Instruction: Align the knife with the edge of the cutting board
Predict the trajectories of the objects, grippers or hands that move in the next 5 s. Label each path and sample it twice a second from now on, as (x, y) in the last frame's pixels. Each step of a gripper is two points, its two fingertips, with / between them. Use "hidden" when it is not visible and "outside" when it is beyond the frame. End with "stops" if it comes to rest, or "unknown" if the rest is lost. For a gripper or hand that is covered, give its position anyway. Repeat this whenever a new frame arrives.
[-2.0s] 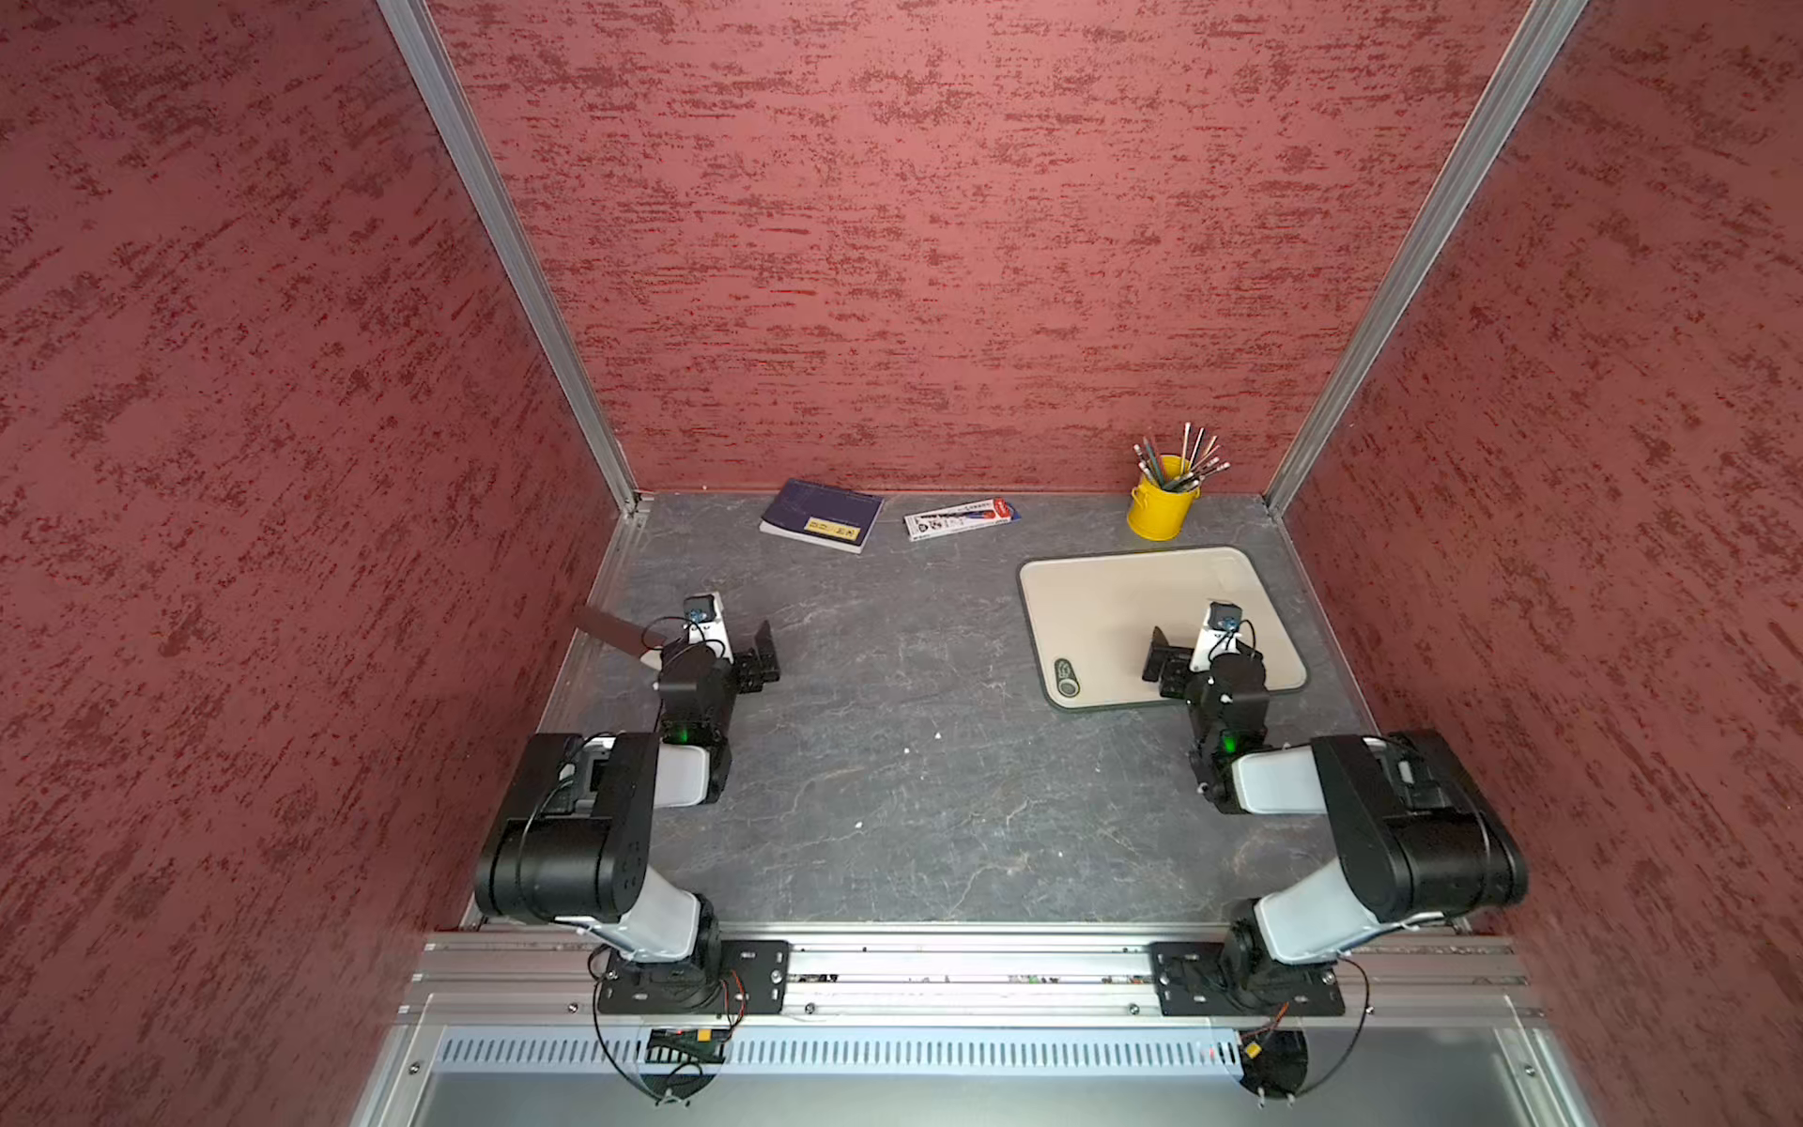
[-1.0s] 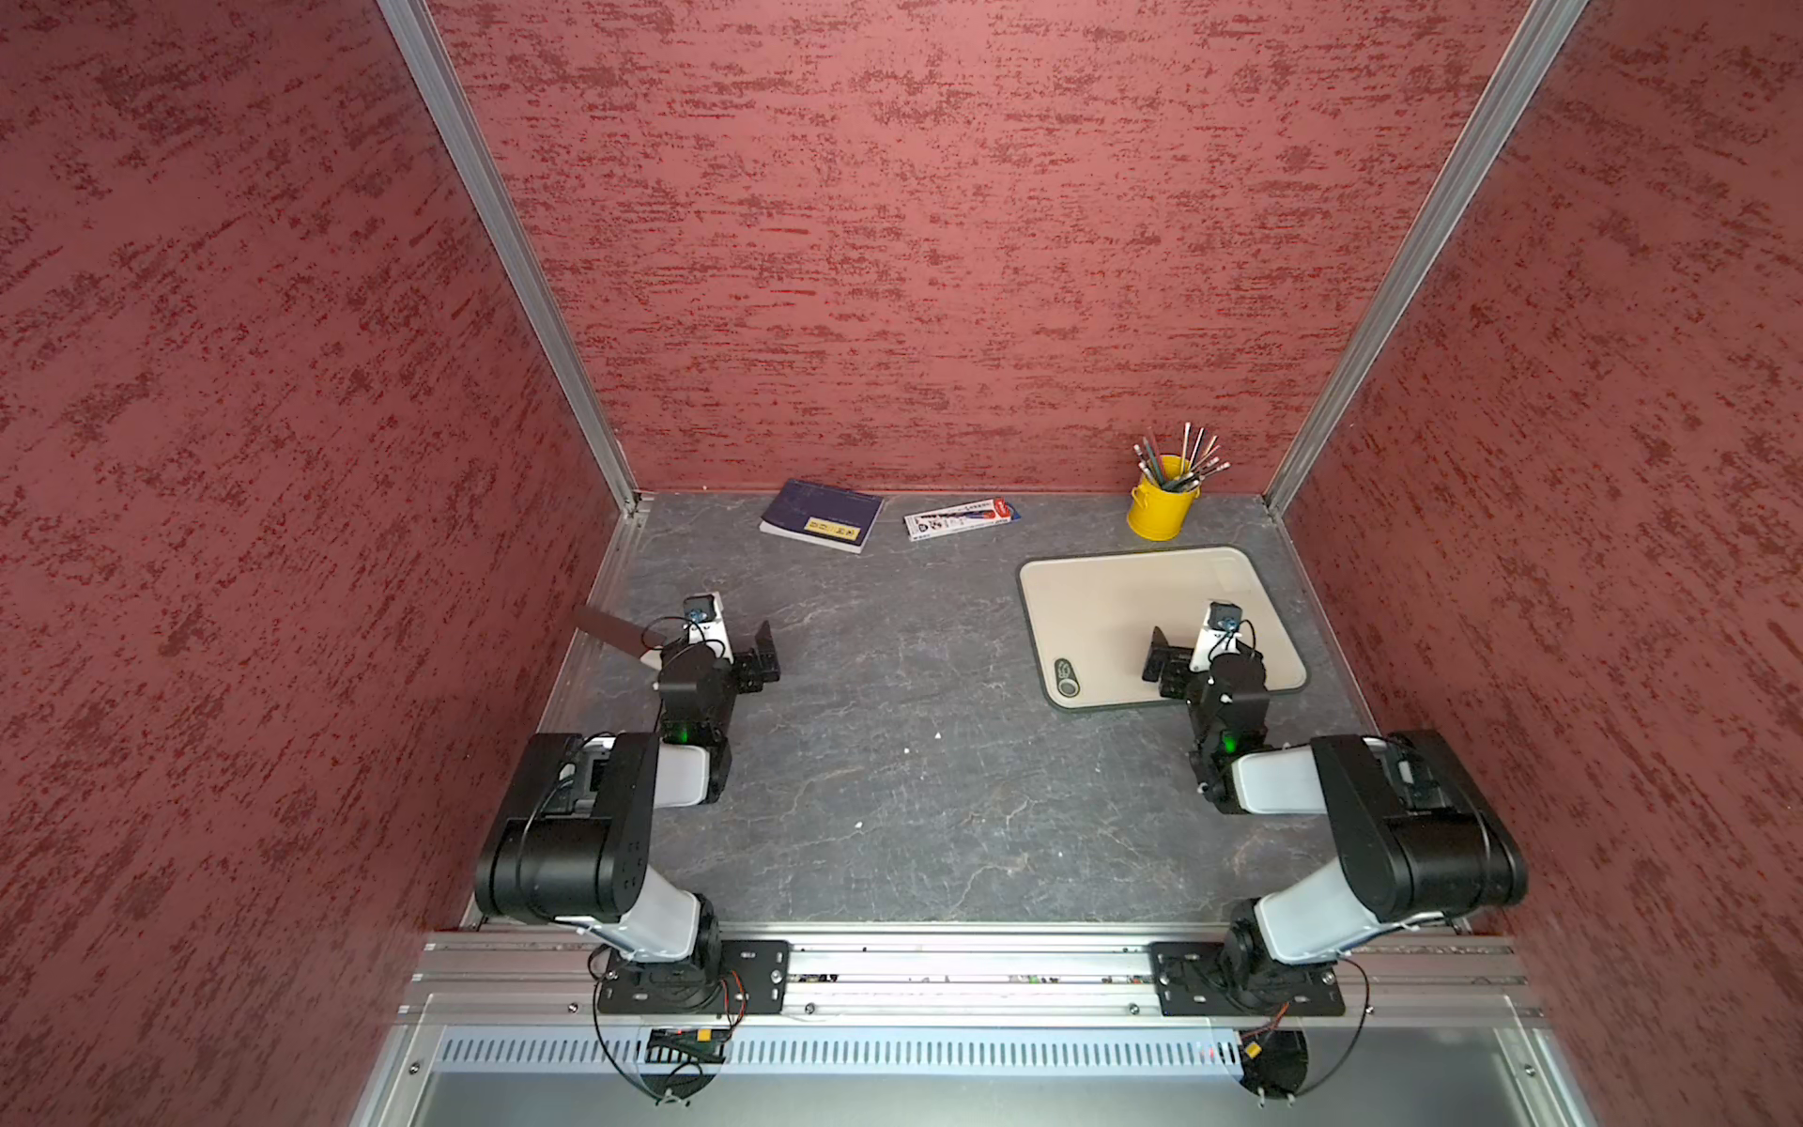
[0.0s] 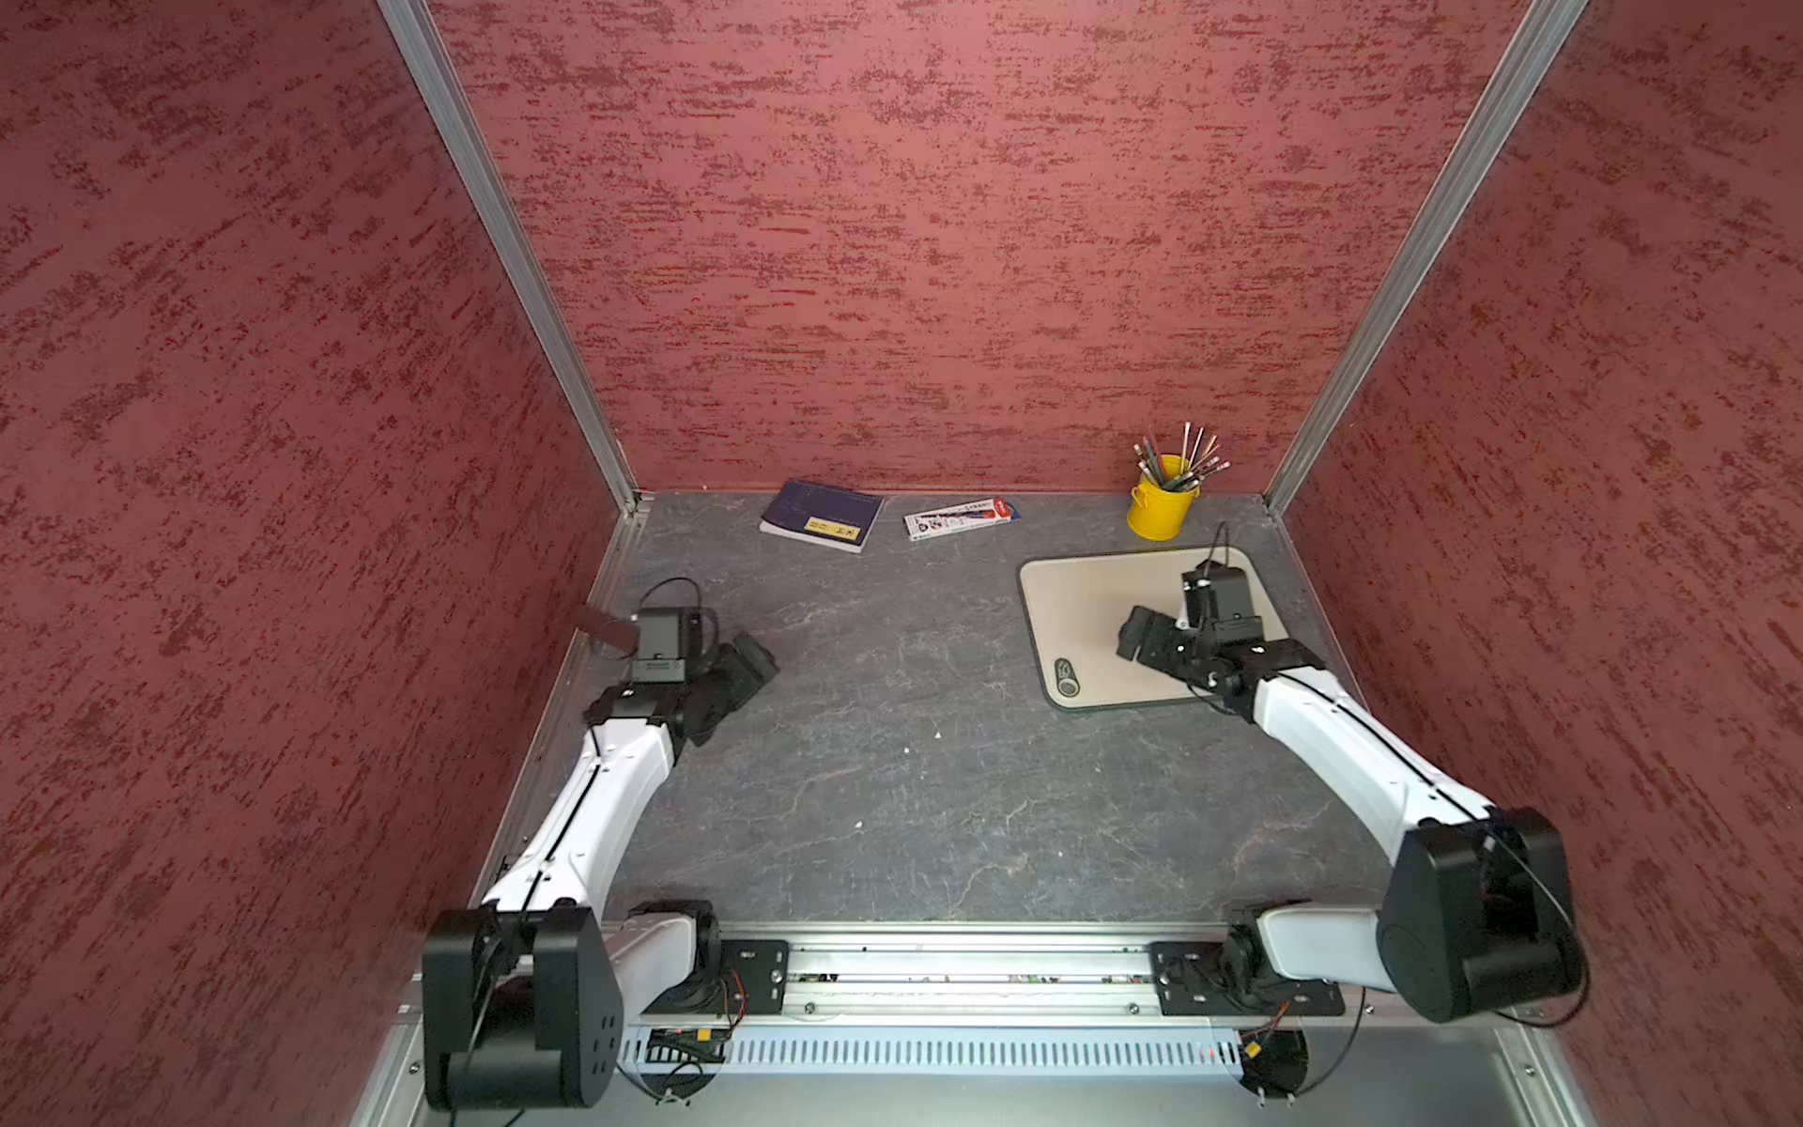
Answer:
beige cutting board: (1158, 625) (1158, 625) (1158, 625) (1127, 640) (1031, 675) (1011, 682) (1003, 678) (982, 666) (966, 659) stops
robot's left gripper: (722, 704)/(770, 658) (827, 778)/(883, 758) (822, 779)/(878, 762) (800, 780)/(853, 753) (789, 772)/(836, 736) (830, 715)/(874, 684) (855, 706)/(898, 681) (844, 706)/(884, 681) (830, 702)/(870, 676) stops
robot's right gripper: (1123, 630)/(1185, 655) (1030, 679)/(1087, 694) (1011, 676)/(1067, 687) (970, 694)/(1026, 703) (854, 699)/(912, 701) (1093, 645)/(1148, 680) (1102, 666)/(1154, 704) (1065, 631)/(1112, 666) (1049, 630)/(1098, 662) stops

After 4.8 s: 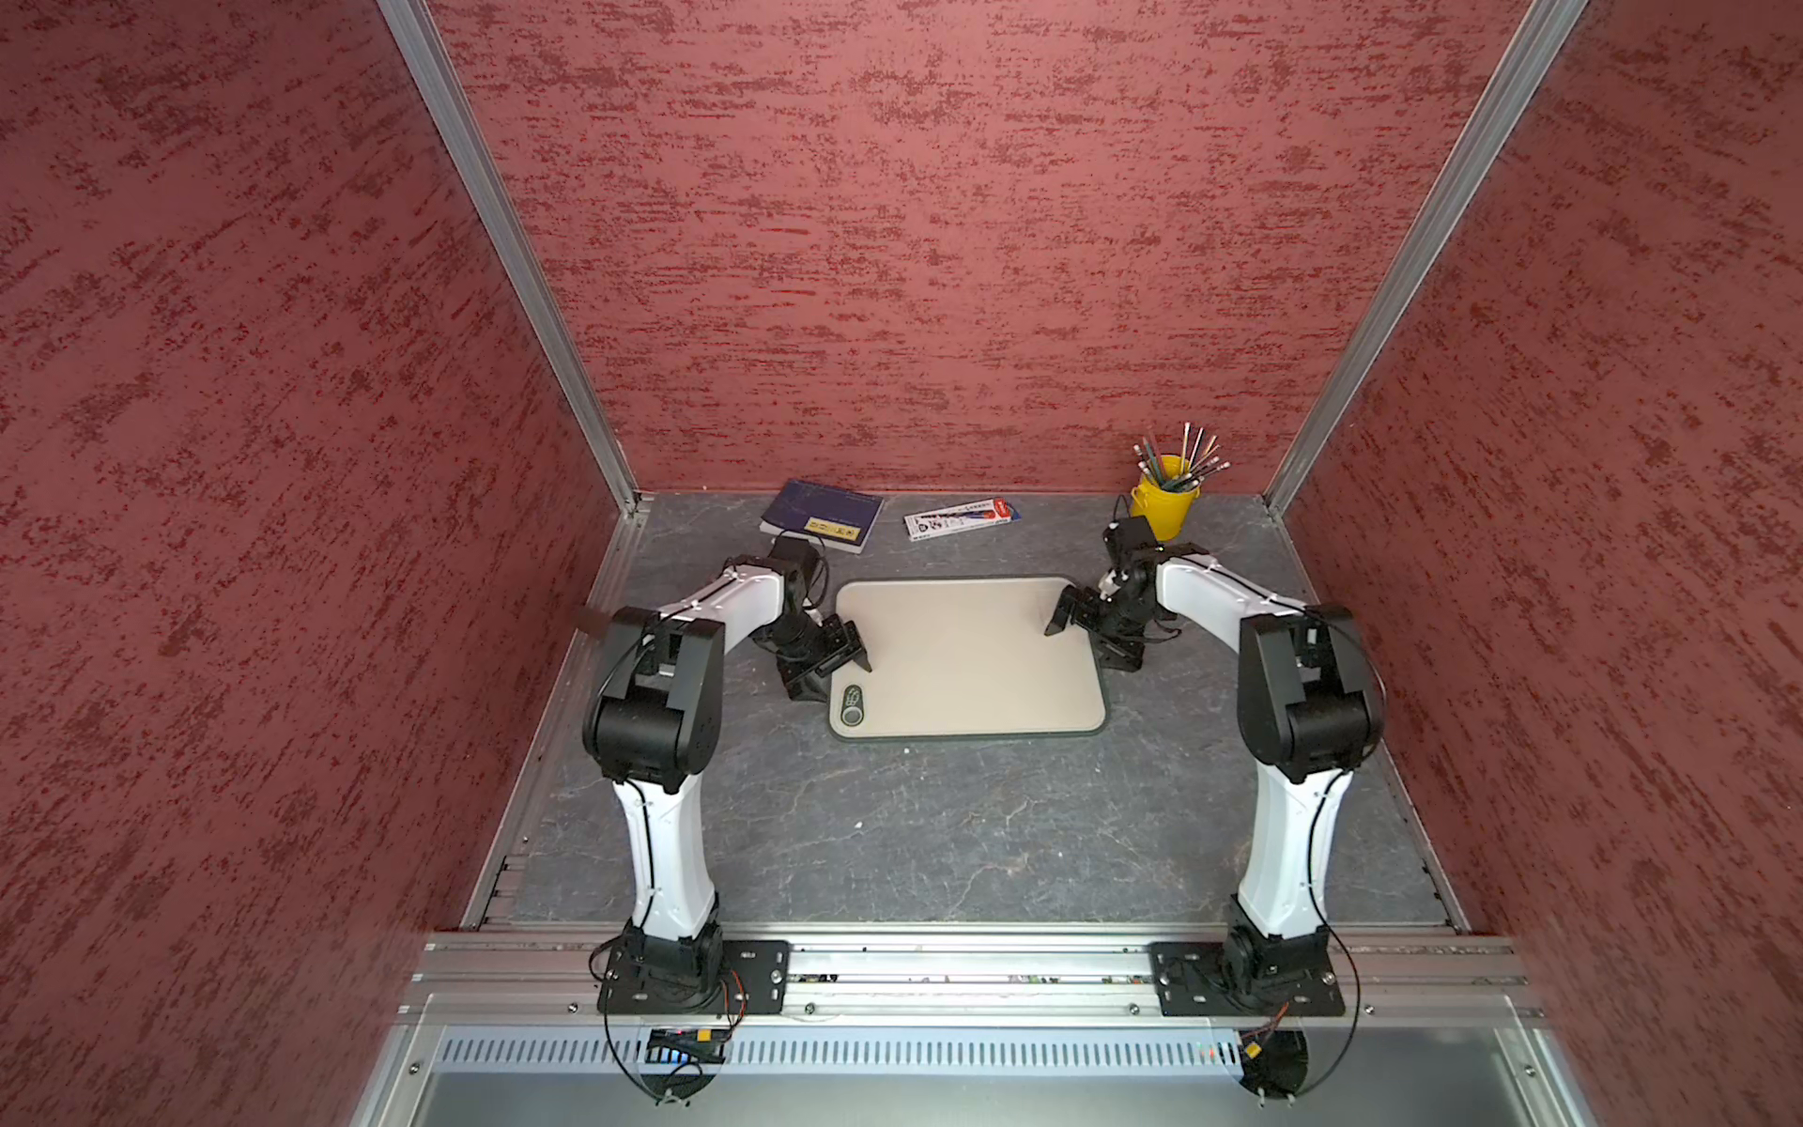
white-handled knife: (642, 645) (642, 645) (642, 645) (642, 645) (642, 645) (642, 645) (642, 645) (642, 645) (642, 645) (648, 645) (697, 631)
robot's left gripper: (829, 697)/(871, 669) (828, 694)/(871, 666) (828, 695)/(871, 667) (829, 695)/(872, 667) (829, 695)/(871, 667) (826, 694)/(875, 662) (743, 653)/(794, 611) (649, 709)/(689, 660) (649, 681)/(687, 639) (669, 680)/(688, 660) (713, 684)/(729, 673)
robot's right gripper: (1047, 632)/(1098, 664) (1049, 639)/(1101, 671) (1049, 638)/(1101, 671) (1049, 639)/(1101, 671) (1048, 639)/(1101, 671) (1051, 638)/(1104, 670) (1094, 603)/(1144, 641) (1087, 647)/(1139, 688) (1076, 660)/(1130, 699) stops

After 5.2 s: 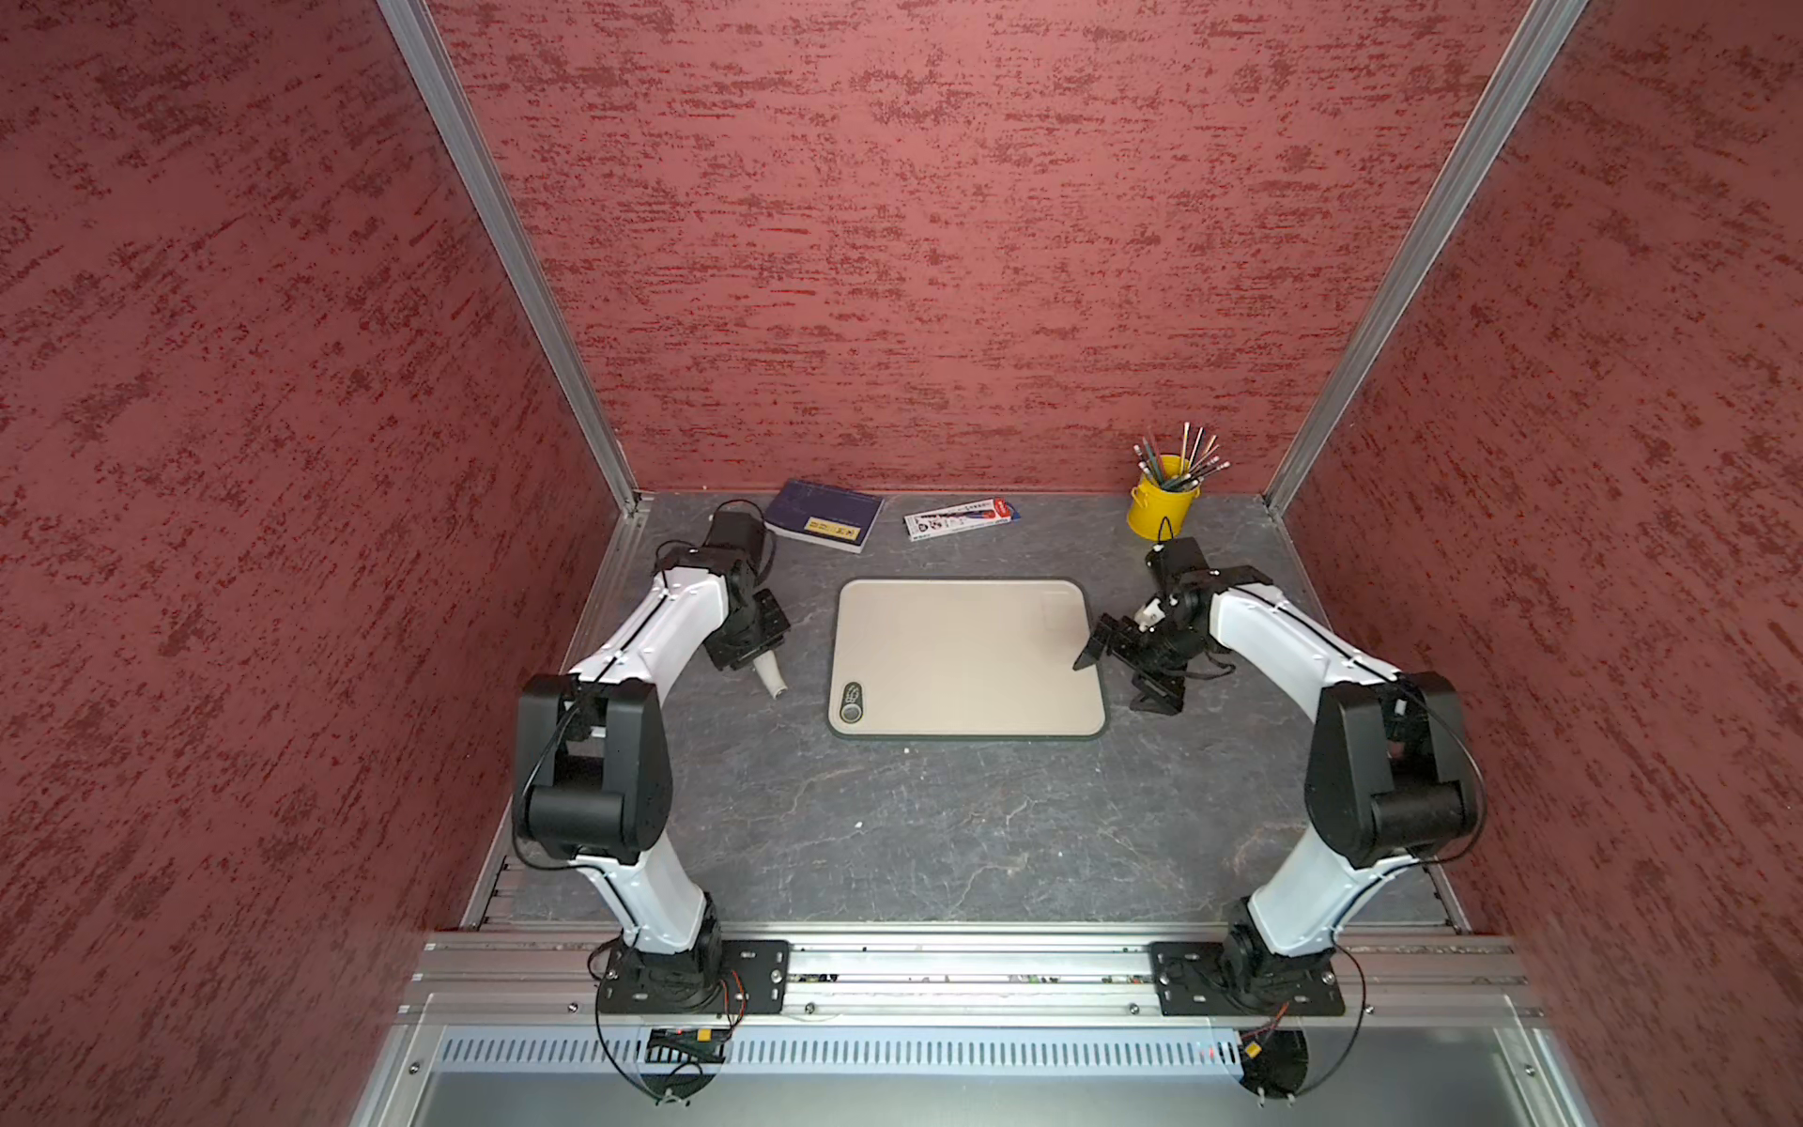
white-handled knife: (744, 617) (859, 654) (969, 676) (1043, 708) (1065, 716) (1076, 710) (1082, 713) stops
robot's left gripper: (751, 657)/(768, 647) (854, 692)/(874, 688) (962, 718)/(983, 716) (1040, 755)/(1061, 753) (1057, 764)/(1078, 762) (1071, 759)/(1092, 756) (1077, 762)/(1098, 759) (1078, 762)/(1098, 760) (1079, 770)/(1099, 768) stops
robot's right gripper: (1077, 666)/(1132, 705) (1114, 687)/(1175, 725) (1168, 742)/(1235, 787) (1175, 787)/(1242, 840) (1164, 798)/(1229, 851) stops

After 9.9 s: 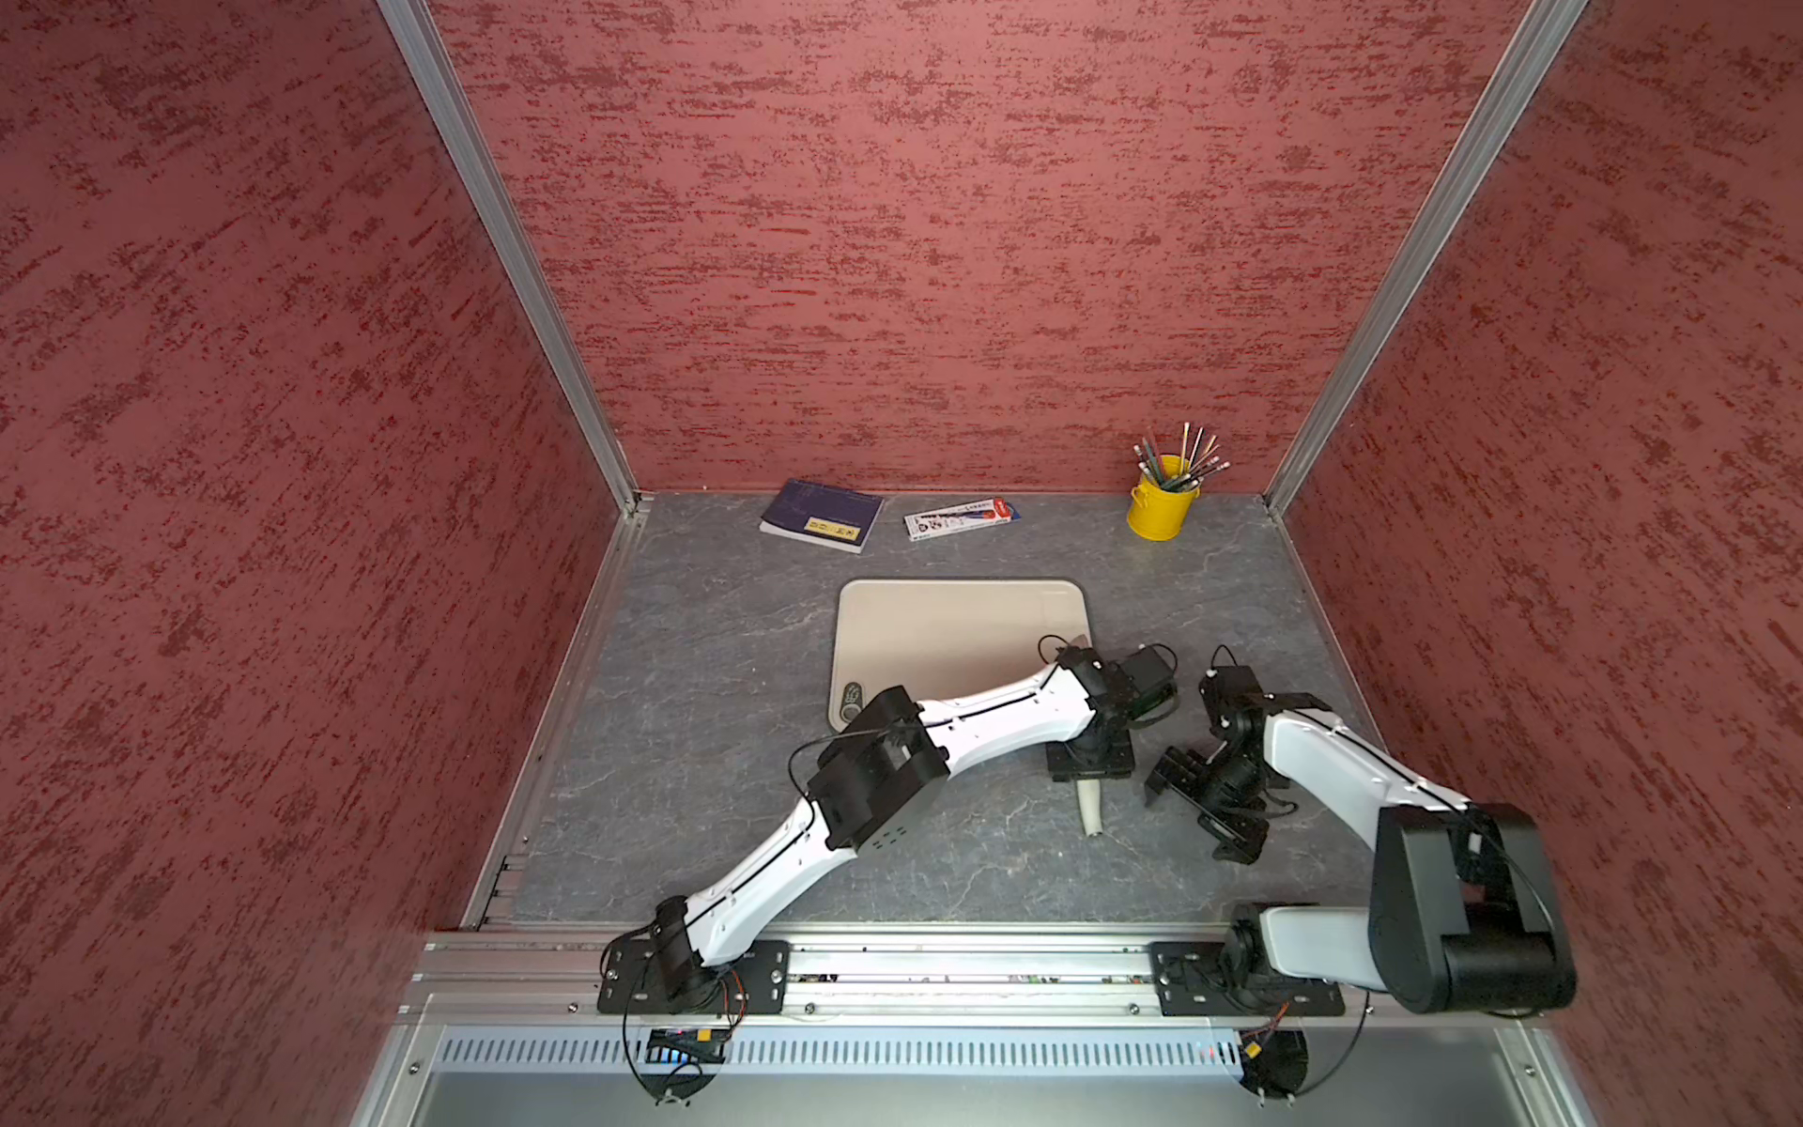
robot's left gripper: (1071, 775)/(1107, 772) (1074, 774)/(1103, 772) (1075, 773)/(1102, 772) (1075, 773)/(1101, 772) (1076, 774)/(1099, 773) (1074, 773)/(1098, 772) (1059, 774)/(1111, 773) (1056, 765)/(1109, 763) (1030, 685)/(1091, 680) (736, 677)/(810, 655) (683, 659)/(753, 640)
robot's right gripper: (1150, 804)/(1214, 854) (1149, 804)/(1214, 854) (1149, 804)/(1214, 854) (1149, 804)/(1214, 854) (1149, 804)/(1214, 854) (1149, 804)/(1213, 854) (1149, 804)/(1213, 854) (1149, 804)/(1213, 854) (1150, 804)/(1214, 854) (1161, 713)/(1219, 765) (1174, 650)/(1246, 670)

